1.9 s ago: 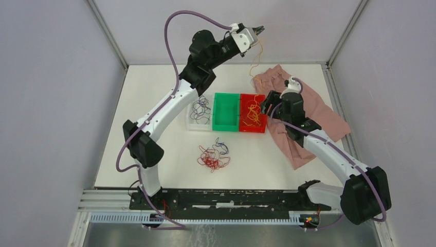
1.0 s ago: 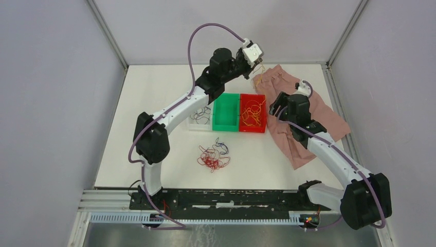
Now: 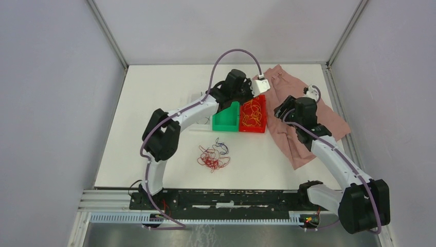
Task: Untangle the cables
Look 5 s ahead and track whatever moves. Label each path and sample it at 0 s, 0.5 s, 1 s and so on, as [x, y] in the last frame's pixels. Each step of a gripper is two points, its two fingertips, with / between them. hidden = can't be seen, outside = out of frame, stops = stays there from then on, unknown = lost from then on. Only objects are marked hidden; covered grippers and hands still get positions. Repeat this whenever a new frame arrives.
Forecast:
robot's left gripper: [253, 94]/[253, 94] [253, 103]/[255, 109] [246, 99]/[249, 109] [235, 89]/[238, 100] [232, 96]/[234, 107] [226, 92]/[229, 103] [219, 97]/[222, 107] [211, 108]/[214, 118] [201, 116]/[205, 126] [195, 142]/[195, 150] [203, 148]/[200, 155]
robot's right gripper: [276, 109]/[285, 114] [280, 109]/[288, 114] [273, 111]/[280, 116] [267, 113]/[274, 118] [262, 114]/[266, 116] [263, 114]/[263, 114] [252, 111]/[252, 111] [249, 116]/[251, 116] [241, 104]/[253, 103] [235, 134]/[244, 132] [236, 139]/[244, 137]

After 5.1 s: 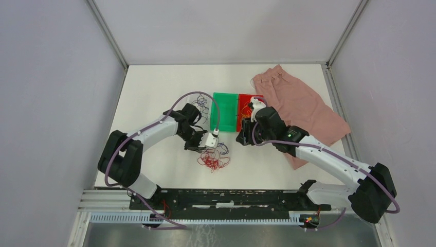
red cable: [213, 158] [212, 154] [207, 144] [206, 134] [204, 122] [202, 101] [197, 94] [191, 93] [192, 92] [192, 93] [202, 102]
red cable: [214, 160] [215, 158] [208, 149] [207, 142] [211, 142] [221, 147] [219, 149] [213, 149] [210, 150] [211, 150] [213, 145]
dark purple cable: [221, 148] [221, 147] [218, 147] [216, 145] [218, 146] [227, 152] stops
robot's left gripper: [202, 150]/[201, 152] [199, 141]/[199, 141] [202, 127]/[202, 127] [205, 113]/[205, 113] [206, 93]/[206, 93] [193, 39]/[193, 39] outside outside [169, 14]/[169, 14] [165, 11]/[165, 11] [180, 38]/[181, 38]
robot's right gripper: [236, 139]/[244, 138] [222, 134]/[231, 131] [206, 137]/[213, 129] [202, 131]/[209, 124] [203, 135]/[209, 130] [209, 143]/[215, 139] [207, 146]/[214, 142] [206, 144]/[215, 137] [200, 140]/[209, 131] [199, 139]/[205, 134] [201, 132]/[201, 132]

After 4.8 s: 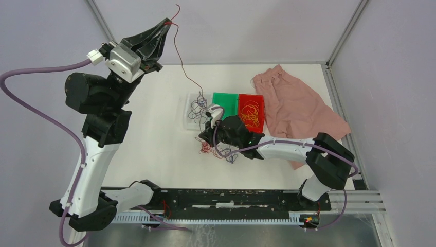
red cable: [195, 93] [215, 119] [212, 135] [209, 138] [207, 140] [207, 143] [209, 144] [209, 144] [204, 145] [204, 146] [208, 145]
red cable: [210, 149] [218, 139] [214, 142] [210, 143] [208, 145] [209, 149] [210, 149] [210, 149] [205, 151] [205, 153] [209, 153]
dark purple cable: [230, 156] [225, 152] [220, 152] [218, 153] [215, 154] [214, 156] [214, 156] [213, 156] [210, 159] stops
robot's left gripper: [171, 19]/[171, 19] [197, 91]/[197, 91] [206, 126]/[208, 133] [207, 139]/[208, 144] [208, 131]/[209, 134] [208, 132]/[209, 138] [205, 141]/[206, 146] [210, 135]/[210, 139] [207, 137]/[207, 140] [207, 136]/[207, 136] [212, 134]/[212, 134]
robot's right gripper: [200, 135]/[200, 135] [211, 119]/[211, 119] [207, 126]/[207, 126] [201, 129]/[201, 129] [198, 125]/[198, 125] [199, 126]/[199, 126] [203, 131]/[203, 131] [199, 129]/[199, 129] [197, 131]/[197, 131] [196, 135]/[198, 128] [213, 135]/[216, 128]

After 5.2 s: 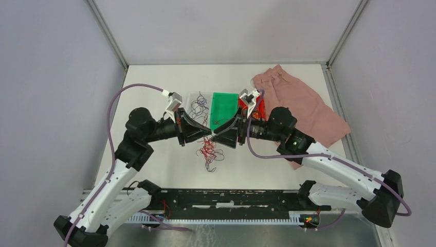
red cable: [208, 143] [202, 137] [196, 134] [203, 133] [206, 128] [208, 119] [206, 108] [204, 99] [205, 93] [202, 97] [203, 99]
red cable: [209, 151] [202, 145] [195, 143] [205, 145] [209, 154] [209, 160] [208, 152] [206, 139] [209, 129] [205, 135] [207, 137]
dark purple cable: [213, 158] [210, 164] [200, 155] [209, 159] [212, 163] [207, 169] [206, 165] [206, 156] [209, 149] stops
robot's left gripper: [212, 131]/[212, 131] [210, 124]/[210, 124] [210, 121]/[210, 121] [210, 119]/[210, 119] [210, 103]/[210, 103] [211, 74]/[211, 74] [206, 40]/[206, 40] [204, 42]/[204, 42] [205, 47]/[205, 47] [205, 51]/[205, 51] [206, 53]/[206, 53]
robot's right gripper: [211, 138]/[214, 131] [202, 134]/[204, 128] [193, 132]/[194, 128] [193, 127]/[194, 123] [201, 139]/[203, 137] [204, 148]/[207, 146] [205, 161]/[209, 158] [210, 158]/[217, 151] [211, 143]/[219, 131] [204, 122]/[211, 111] [201, 120]/[206, 112]

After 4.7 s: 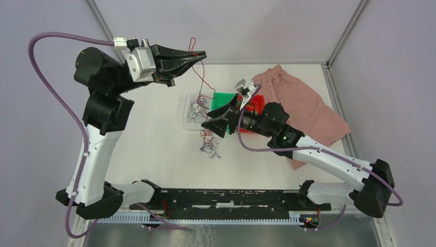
red cable: [203, 99] [203, 99] [203, 102] [201, 97] [194, 80] [166, 73] [159, 72] [200, 72] [222, 86] [223, 89] [227, 81]
red cable: [207, 137] [206, 137] [204, 148] [206, 153] [203, 167] [207, 167] [210, 162] [207, 166] [197, 161] stops
dark purple cable: [210, 148] [210, 148] [210, 153] [207, 159] [207, 168] [209, 170] [210, 169] stops
robot's left gripper: [206, 53]/[206, 53] [206, 54]/[206, 54] [207, 53]/[207, 53] [207, 44]/[207, 44] [191, 14]/[191, 14] outside outside [203, 16]/[203, 16] [231, 51]/[231, 51] [234, 52]/[234, 52] [239, 44]/[239, 44]
robot's right gripper: [202, 122]/[208, 113] [199, 120]/[202, 113] [191, 136]/[192, 134] [192, 149]/[194, 147] [199, 160]/[200, 159] [204, 165]/[205, 164] [206, 164]/[208, 163] [199, 157]/[206, 151] [212, 151]/[218, 146] [226, 146]/[231, 143] [232, 147]/[236, 144]

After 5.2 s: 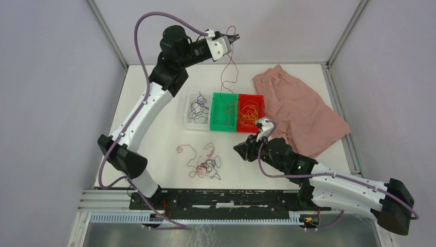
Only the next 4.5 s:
red cable: [230, 77] [228, 79] [227, 99] [227, 104] [226, 110] [225, 112] [226, 115] [227, 117] [225, 121] [224, 123]
robot's left gripper: [240, 36]/[240, 36] [239, 41]/[239, 41] [236, 69]/[236, 69] [238, 72]/[238, 72] [233, 80]/[233, 80] [226, 92]/[226, 92] [234, 94]/[234, 94] [235, 97]/[235, 97] [231, 108]/[231, 108] [230, 90]/[234, 100]
robot's right gripper: [234, 146]/[238, 144] [240, 149]/[244, 147] [244, 152]/[248, 150] [246, 150]/[249, 149] [246, 148]/[248, 148] [239, 137]/[240, 137] [247, 126]/[249, 126] [250, 128]/[252, 129] stops

